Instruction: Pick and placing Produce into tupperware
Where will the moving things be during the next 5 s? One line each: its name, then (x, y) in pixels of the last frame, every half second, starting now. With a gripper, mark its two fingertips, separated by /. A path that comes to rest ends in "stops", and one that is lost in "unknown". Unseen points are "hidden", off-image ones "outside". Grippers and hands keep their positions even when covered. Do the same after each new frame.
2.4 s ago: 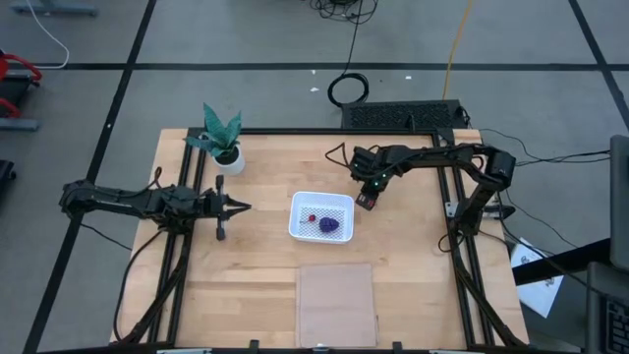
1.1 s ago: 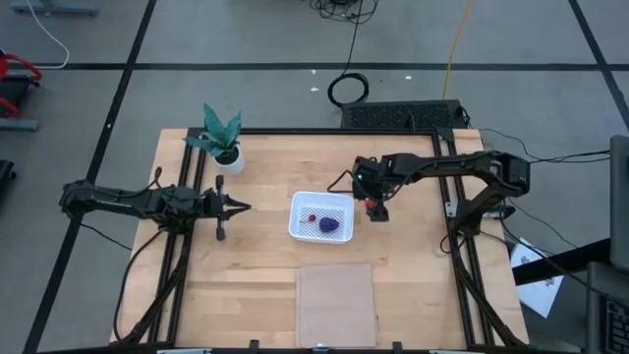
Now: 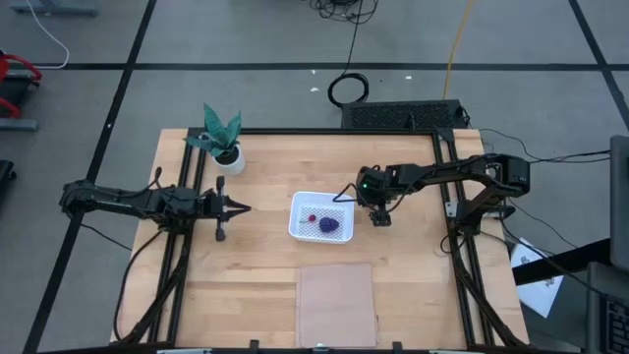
red strawberry: hidden hidden hidden hidden (368, 195) (367, 194) (361, 192) (352, 195) (340, 201) (334, 213) hidden
robot's right gripper: (368, 216)/(366, 197) (369, 214)/(368, 201) (369, 211)/(368, 204) (366, 203)/(365, 196) (370, 200)/(370, 193) (372, 200)/(371, 192) (367, 201)/(366, 192) (352, 197)/(351, 188) (342, 206)/(340, 197) (336, 218)/(333, 209) (335, 221)/(331, 214)

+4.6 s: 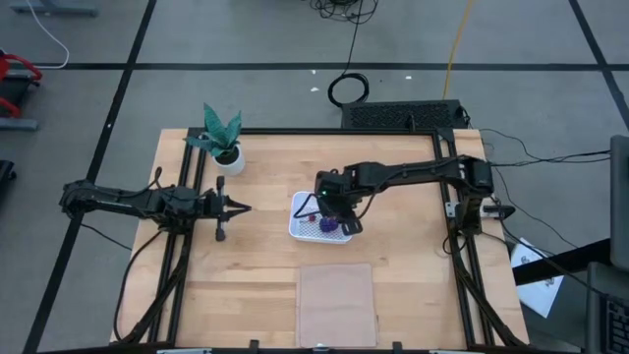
robot's right gripper: (336, 219)/(333, 211) (334, 220)/(331, 212) (336, 218)/(333, 210) (333, 218)/(330, 210) (333, 220)/(330, 212) (334, 221)/(330, 211) (335, 214)/(333, 206) (333, 210)/(333, 210) (330, 202)/(330, 202) (347, 194)/(347, 194) (371, 193)/(371, 193)

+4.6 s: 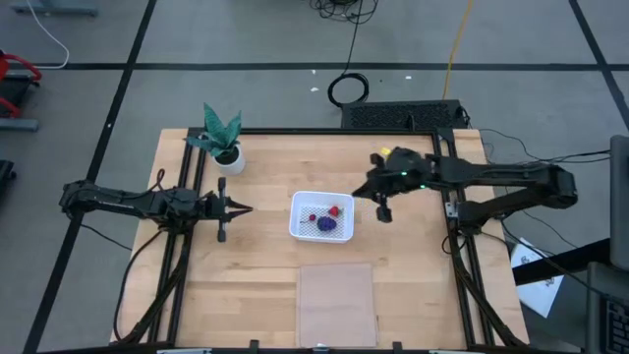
robot's left gripper: (253, 209)/(253, 210) (253, 209)/(253, 210) (253, 209)/(253, 210) (253, 209)/(253, 210) (253, 209)/(253, 210) (253, 209)/(253, 210) (253, 209)/(253, 210) (250, 203)/(250, 205) (236, 188)/(236, 190) (232, 198)/(232, 200) (226, 226)/(227, 227)
robot's right gripper: (352, 195)/(352, 195) (375, 193)/(375, 193) (381, 199)/(381, 199) (387, 199)/(387, 199) (386, 205)/(386, 205) stops

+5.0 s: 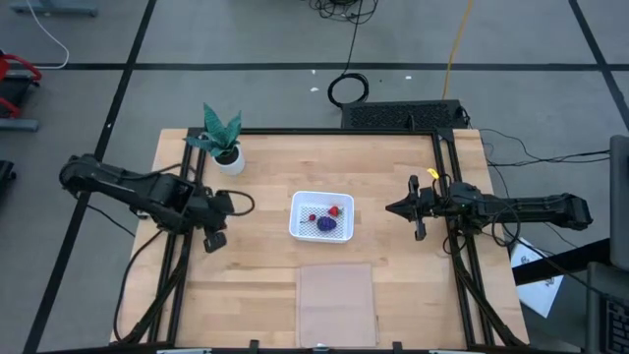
robot's left gripper: (226, 226)/(227, 227) (217, 230)/(218, 232) (222, 225)/(225, 242) (222, 227)/(227, 248) (222, 233)/(228, 252) (220, 229)/(227, 248) stops

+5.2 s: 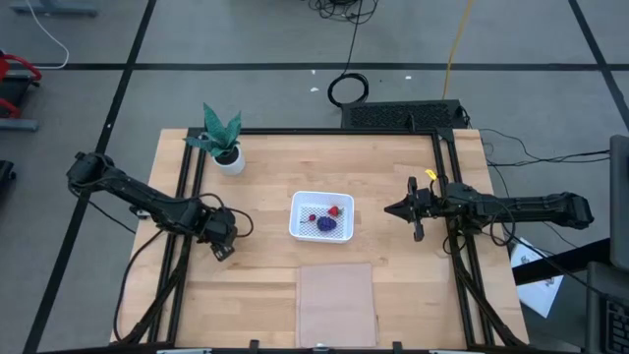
robot's left gripper: (220, 235)/(225, 244) (221, 237)/(224, 242) (223, 238)/(226, 242) (228, 233)/(229, 237) (226, 213)/(228, 218) (242, 206)/(244, 210) (293, 206)/(293, 211) (314, 217)/(312, 222) (314, 219)/(313, 224) (313, 222)/(312, 226) (309, 222)/(308, 226)

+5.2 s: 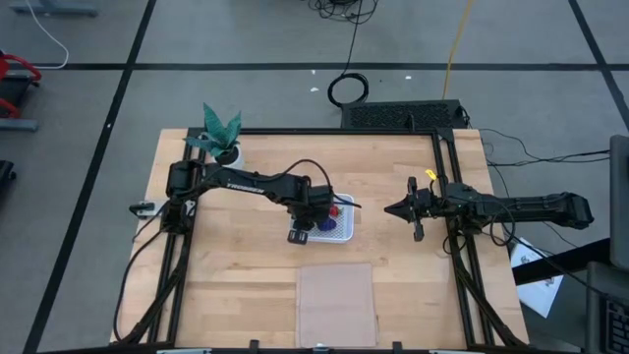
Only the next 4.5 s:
robot's left gripper: (311, 222)/(309, 226) (314, 225)/(312, 229) (318, 232)/(316, 237) (316, 234)/(314, 239) (317, 231)/(313, 242) (320, 224)/(315, 239) (325, 210)/(322, 218) (318, 193)/(317, 194) (307, 186)/(307, 187) (303, 194)/(303, 194)

